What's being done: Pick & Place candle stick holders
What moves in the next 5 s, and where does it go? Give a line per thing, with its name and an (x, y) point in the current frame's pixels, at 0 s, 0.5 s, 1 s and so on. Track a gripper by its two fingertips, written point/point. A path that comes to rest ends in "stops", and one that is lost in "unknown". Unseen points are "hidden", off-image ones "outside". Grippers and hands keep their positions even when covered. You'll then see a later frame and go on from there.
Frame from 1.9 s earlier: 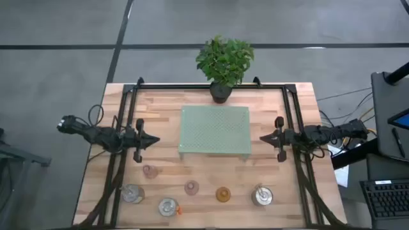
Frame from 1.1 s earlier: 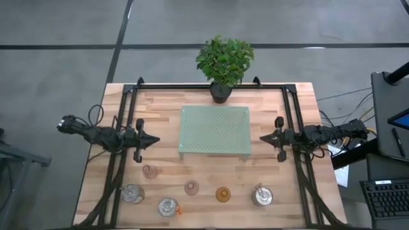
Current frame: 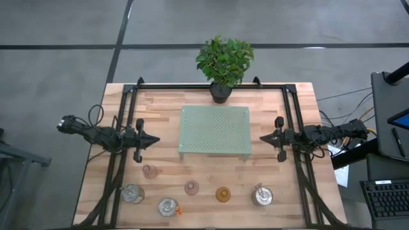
robot's right gripper: (260, 139)/(260, 139) (262, 134)/(262, 134) (260, 147)/(260, 147) (248, 167)/(248, 167) (258, 184)/(260, 181) (262, 204)/(265, 198) (264, 199)/(267, 194) (263, 198)/(266, 193) (264, 198)/(266, 194) stops

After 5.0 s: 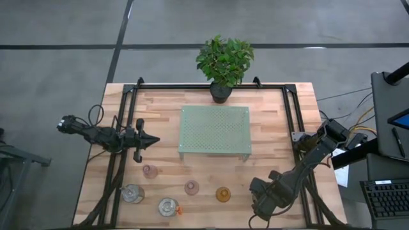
silver metal candle holder: (262, 195) (263, 196) (258, 186) (252, 164) (243, 140) (238, 123) (239, 114) stops
robot's right gripper: (265, 198)/(266, 197) (265, 195)/(266, 194) (265, 182)/(265, 181) (260, 160)/(260, 159) (251, 134)/(251, 134) (240, 120)/(241, 119) (240, 110)/(241, 109) (240, 112)/(240, 111) (237, 112)/(239, 110) (235, 110)/(241, 105) (234, 119)/(239, 113)

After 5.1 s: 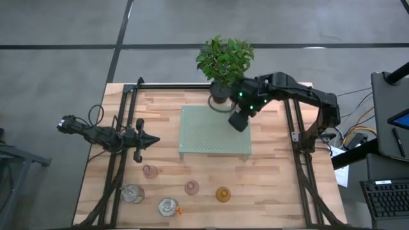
robot's left gripper: (160, 140)/(160, 140) (160, 140)/(160, 140) (160, 140)/(160, 140) (160, 140)/(160, 140) (160, 140)/(160, 140) (160, 140)/(160, 140) (160, 140)/(160, 140) (160, 138)/(160, 138) (158, 138)/(157, 140) (172, 164)/(171, 171) (174, 196)/(174, 203)
robot's right gripper: (233, 123)/(238, 117) (232, 144)/(235, 137) (230, 168)/(232, 159) (231, 175)/(233, 166) (222, 179)/(223, 169) (221, 179)/(221, 179) (223, 188)/(223, 188) (229, 183)/(229, 183) (237, 176)/(237, 176) (236, 169)/(236, 169) (237, 169)/(237, 169)

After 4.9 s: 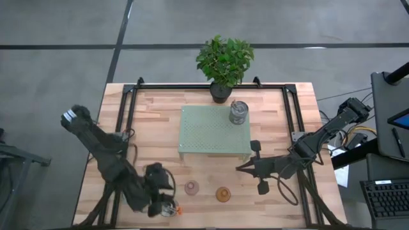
silver holder with orange handle: (169, 207) (169, 207) (169, 207) (169, 207) (171, 206) (172, 203) (172, 200) (172, 197) (172, 193) (177, 180) (189, 169)
robot's left gripper: (173, 190)/(174, 198) (174, 212)/(175, 220) (171, 215)/(172, 222) (172, 211)/(172, 218) (173, 213)/(173, 214) (173, 212)/(173, 212) (173, 210)/(173, 210) (172, 206)/(172, 206) (172, 198)/(172, 198) (176, 186)/(176, 186) (189, 161)/(189, 161)

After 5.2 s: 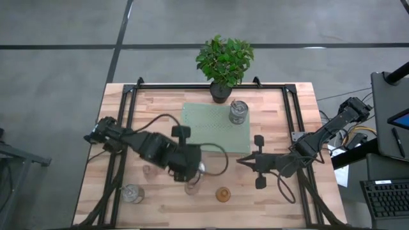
silver holder with orange handle: (196, 166) (197, 160) hidden hidden hidden (203, 163) (204, 165) (204, 167) (207, 169) (207, 172) (206, 178)
robot's left gripper: (194, 150)/(194, 150) (202, 153)/(202, 153) (205, 157)/(205, 163) (205, 161)/(205, 168) (203, 161)/(203, 166) (202, 166)/(202, 166) (205, 170)/(205, 170) (205, 172)/(205, 172) (207, 172)/(207, 173) (208, 172)/(208, 172) (208, 178)/(208, 178)

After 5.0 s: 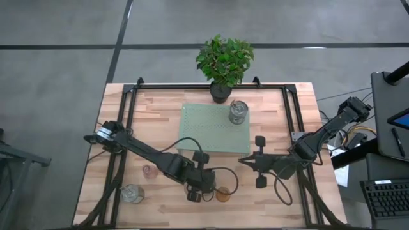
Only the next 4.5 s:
silver holder with orange handle: (206, 178) (207, 180) (207, 180) (210, 179) (214, 179) stops
robot's left gripper: (208, 178)/(208, 178) (209, 183)/(208, 189) (209, 181)/(208, 187) (210, 182)/(210, 186) (213, 181)/(213, 185) (219, 174)/(218, 182) (218, 170)/(218, 184) (206, 168)/(206, 183) (207, 169)/(208, 184) (209, 171)/(210, 186)

